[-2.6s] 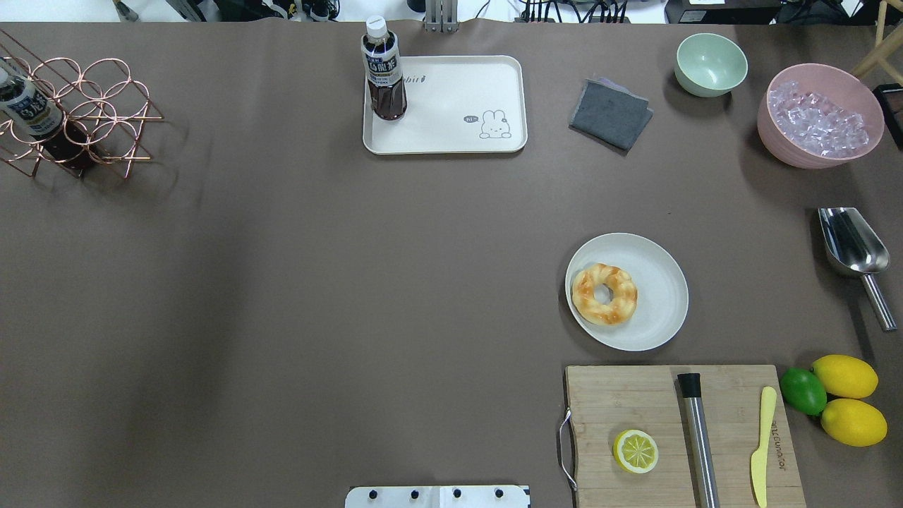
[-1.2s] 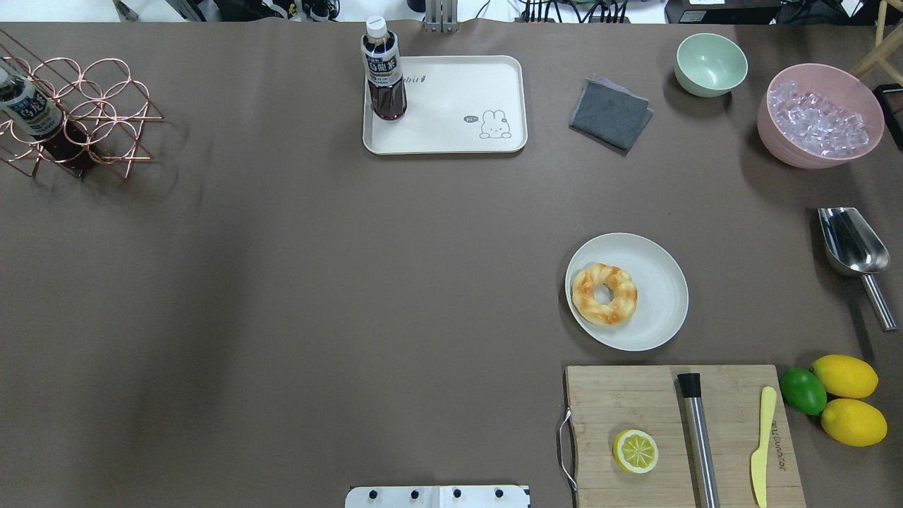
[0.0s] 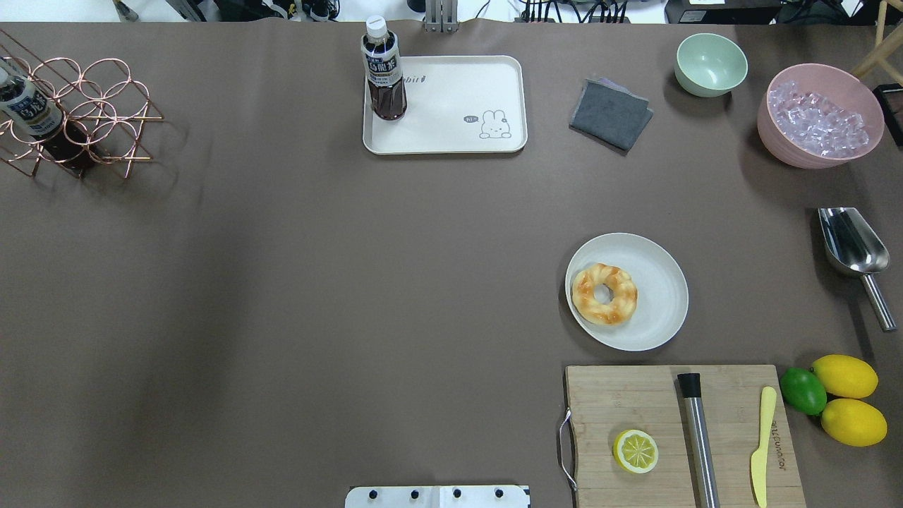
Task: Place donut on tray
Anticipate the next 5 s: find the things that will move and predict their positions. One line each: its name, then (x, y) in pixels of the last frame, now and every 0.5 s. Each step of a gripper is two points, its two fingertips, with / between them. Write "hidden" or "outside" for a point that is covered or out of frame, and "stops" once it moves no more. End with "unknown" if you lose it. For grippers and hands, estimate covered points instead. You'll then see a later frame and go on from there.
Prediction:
white round plate: (626, 292) (626, 292) (626, 292) (626, 292) (626, 292) (626, 292) (626, 292) (626, 292) (624, 292) (612, 290) (587, 278)
golden donut: (604, 294) (604, 294) (604, 294) (604, 294) (604, 294) (604, 294) (604, 294) (604, 294) (602, 294) (589, 293) (563, 285)
black robot gripper: outside outside outside (802, 237)/(791, 253) (724, 265)/(716, 279) (686, 271)/(681, 286) (668, 278)/(664, 292) (663, 281)/(658, 294) (659, 286)/(656, 297) (663, 296)/(664, 299) (645, 279)/(646, 282)

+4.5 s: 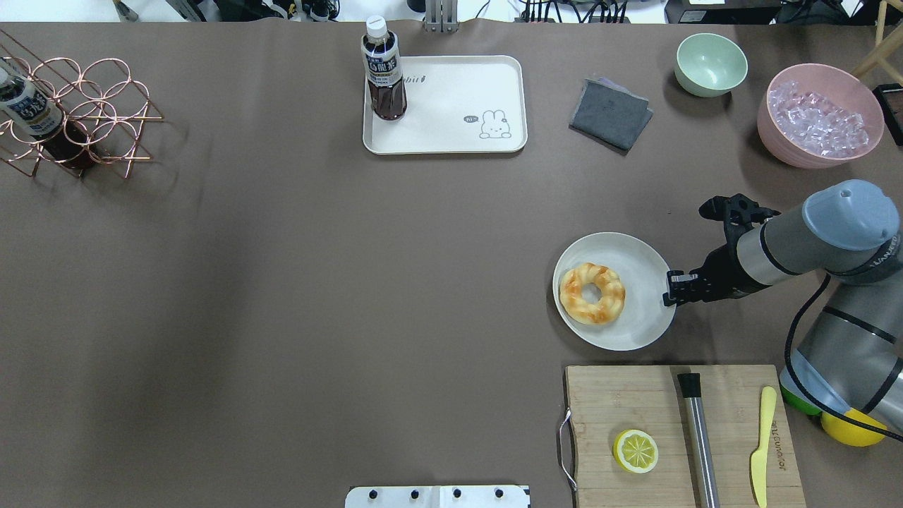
white round plate: (614, 291) (589, 279) (562, 217) (530, 126) (503, 98) (485, 97) (479, 101) stops
golden donut: (591, 294) (565, 286) (537, 223) (506, 132) (482, 104) (468, 104) (462, 108) stops
black robot gripper: (665, 298)/(666, 301) (646, 281)/(648, 284) (621, 223)/(622, 226) (585, 136)/(586, 139) (557, 107)/(559, 110) (538, 104)/(542, 107) (531, 106)/(535, 109) (523, 99)/(534, 104) (511, 87)/(550, 102) (515, 72)/(566, 92) (583, 89)/(636, 113)

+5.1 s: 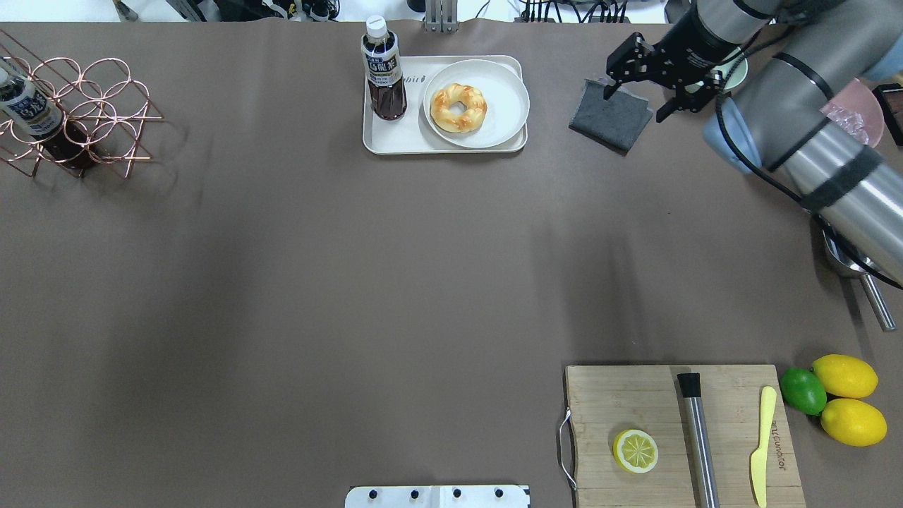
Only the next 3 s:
black robot gripper: (605, 96)/(659, 120) (742, 169)/(796, 184) (871, 229)/(892, 239) outside outside outside outside

